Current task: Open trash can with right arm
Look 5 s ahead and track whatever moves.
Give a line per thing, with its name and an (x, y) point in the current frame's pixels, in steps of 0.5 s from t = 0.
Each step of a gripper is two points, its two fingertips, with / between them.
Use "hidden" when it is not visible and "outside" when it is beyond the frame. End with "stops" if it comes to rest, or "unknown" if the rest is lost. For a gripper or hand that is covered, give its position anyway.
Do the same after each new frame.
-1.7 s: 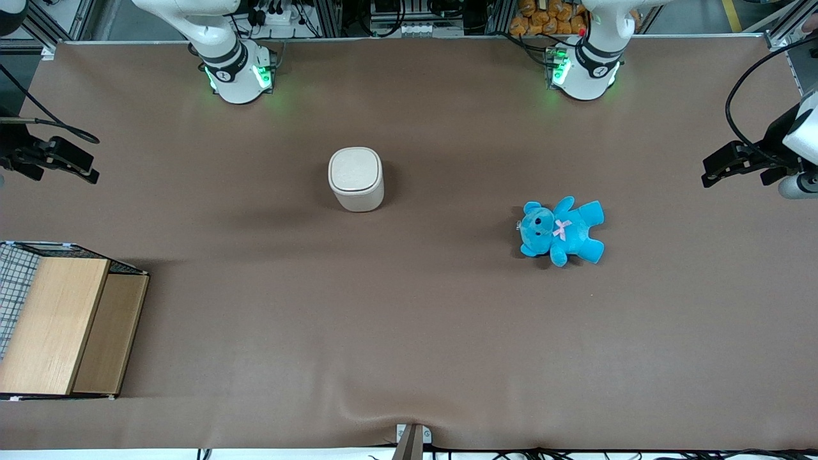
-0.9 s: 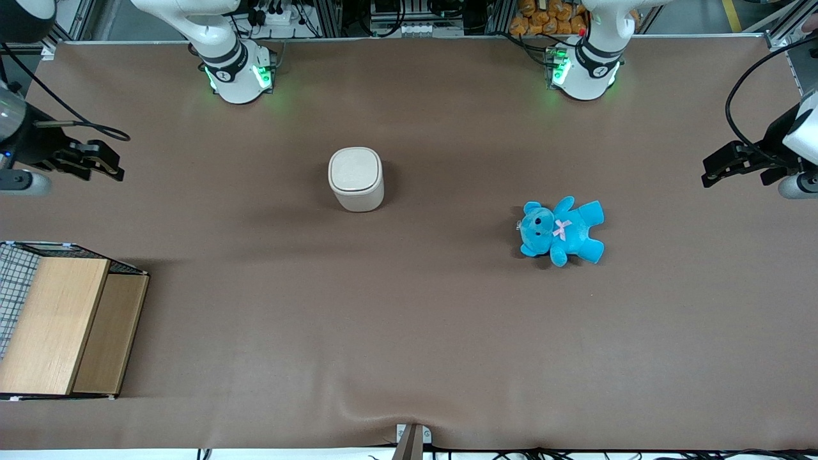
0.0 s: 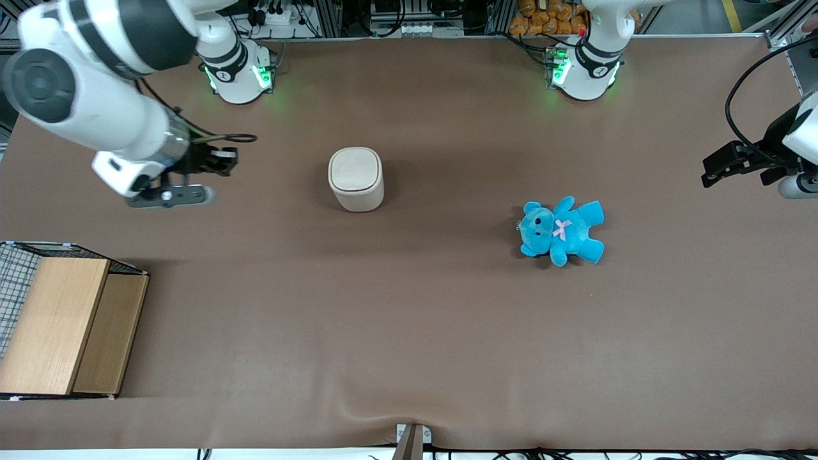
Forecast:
gripper: (228, 171)/(228, 171) (274, 175)/(274, 175) (309, 176)/(309, 176) (328, 169)/(328, 169) (332, 169)/(332, 169) (339, 169)/(340, 169) (339, 170)/(339, 170) (341, 170)/(341, 170) (341, 171)/(342, 171) (340, 164)/(341, 164) (351, 153)/(351, 153)

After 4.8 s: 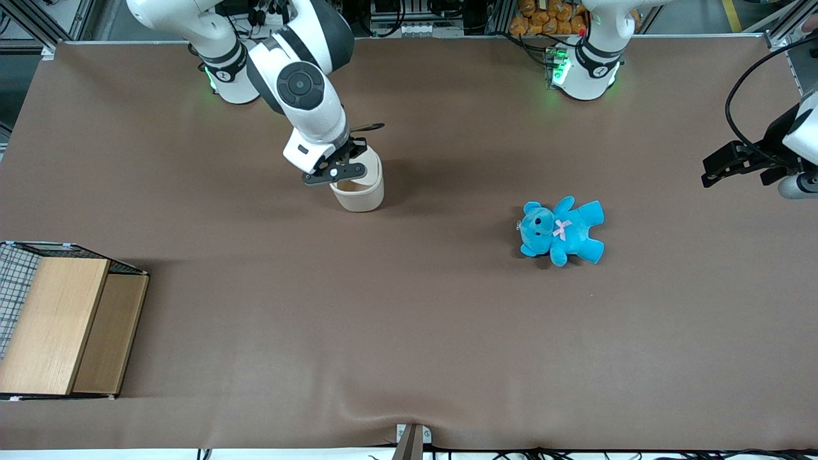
gripper: (345, 161)/(345, 161) (360, 147)/(360, 147) (327, 153)/(352, 153) (271, 167)/(312, 168) (215, 181)/(254, 186) (181, 188)/(222, 194) (150, 174)/(192, 179) (114, 165)/(158, 171) (69, 142)/(120, 149) (45, 145)/(96, 151) (45, 158)/(96, 163)

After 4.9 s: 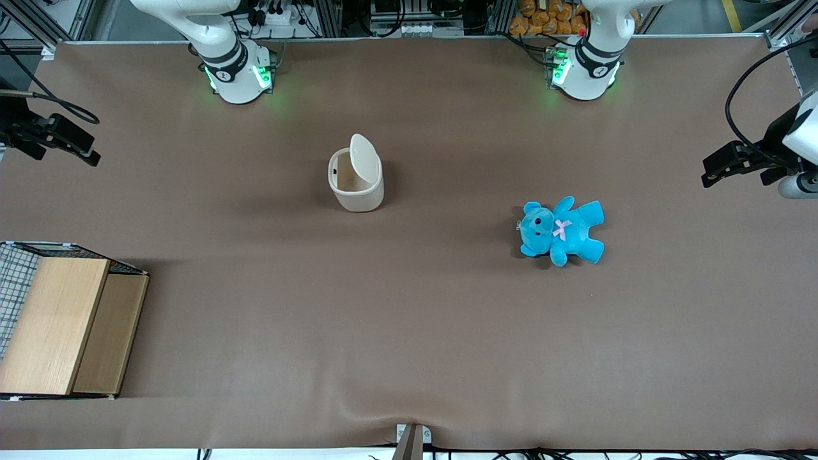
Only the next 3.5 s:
gripper: (45, 156)/(96, 162) (44, 159)/(94, 164) (46, 160)/(96, 165) (47, 162)/(97, 168) (42, 173)/(93, 179) stops

